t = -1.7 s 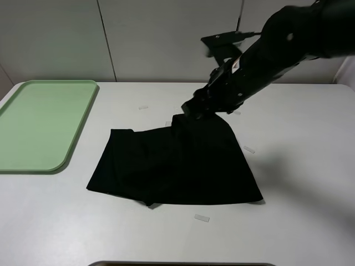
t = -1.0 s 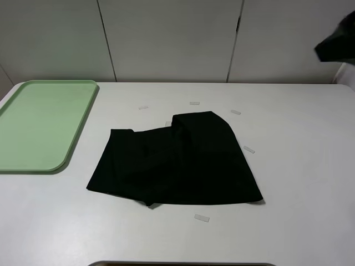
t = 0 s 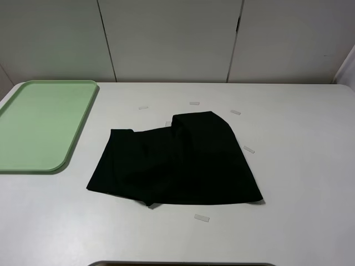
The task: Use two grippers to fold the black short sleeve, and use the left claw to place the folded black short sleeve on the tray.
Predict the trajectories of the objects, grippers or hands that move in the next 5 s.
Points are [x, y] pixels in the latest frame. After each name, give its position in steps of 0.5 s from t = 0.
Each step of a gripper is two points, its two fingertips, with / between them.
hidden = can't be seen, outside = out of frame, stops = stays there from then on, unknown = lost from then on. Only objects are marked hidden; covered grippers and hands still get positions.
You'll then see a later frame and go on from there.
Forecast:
left gripper: outside outside outside outside outside outside outside [106, 156]/[71, 170] [116, 163]/[82, 177] [134, 158]/[107, 173] [134, 157]/[120, 167]

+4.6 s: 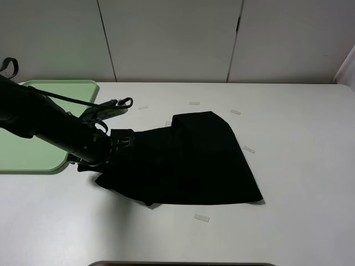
black short-sleeve shirt: [180, 163] [178, 164] [165, 166] [145, 167] [149, 167] [162, 162] [174, 156] [185, 153] [192, 157] stops
left gripper: [138, 156]/[113, 171] [133, 158]/[122, 166] [124, 152]/[119, 157] [112, 142]/[109, 145] [130, 142]/[126, 146] [145, 133]/[141, 137] [159, 124]/[155, 127] [199, 134]/[195, 137] [217, 151]/[214, 154] [219, 158]/[214, 157] [233, 141]/[195, 115]

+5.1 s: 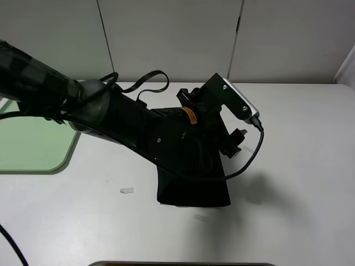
left gripper: [236, 139]/[192, 108] [214, 140]/[173, 113] [197, 140]/[155, 115] [194, 142]/[155, 115] [190, 142]/[152, 115] [198, 138]/[160, 113] [211, 129]/[172, 104] [201, 132]/[162, 108] [196, 133]/[158, 111] [205, 134]/[168, 112] [217, 136]/[180, 114]

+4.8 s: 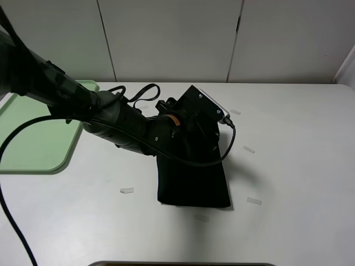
black short-sleeve shirt: [192, 158] [192, 159] [192, 159] [192, 159] [192, 159] [192, 159] [192, 159] [187, 157] [153, 147] [84, 132] [33, 124]
left gripper: [215, 140]/[180, 117] [220, 129]/[181, 109] [225, 117]/[182, 101] [218, 105]/[180, 101] [182, 148]/[140, 153] [175, 151]/[136, 160] [182, 152]/[153, 164] [181, 146]/[168, 154] [147, 133]/[143, 137] [86, 120]/[82, 123] [39, 113]/[35, 116]

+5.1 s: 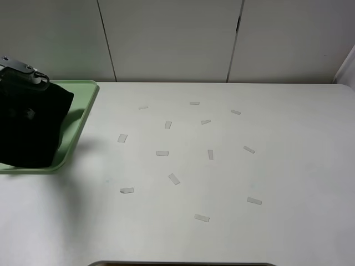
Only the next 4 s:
black short-sleeve shirt: [29, 125] [24, 127] [19, 131] stops
left gripper: [35, 114]/[31, 117] [31, 114]/[27, 117] [16, 89]/[1, 96] [21, 77]/[2, 78] outside outside outside outside outside

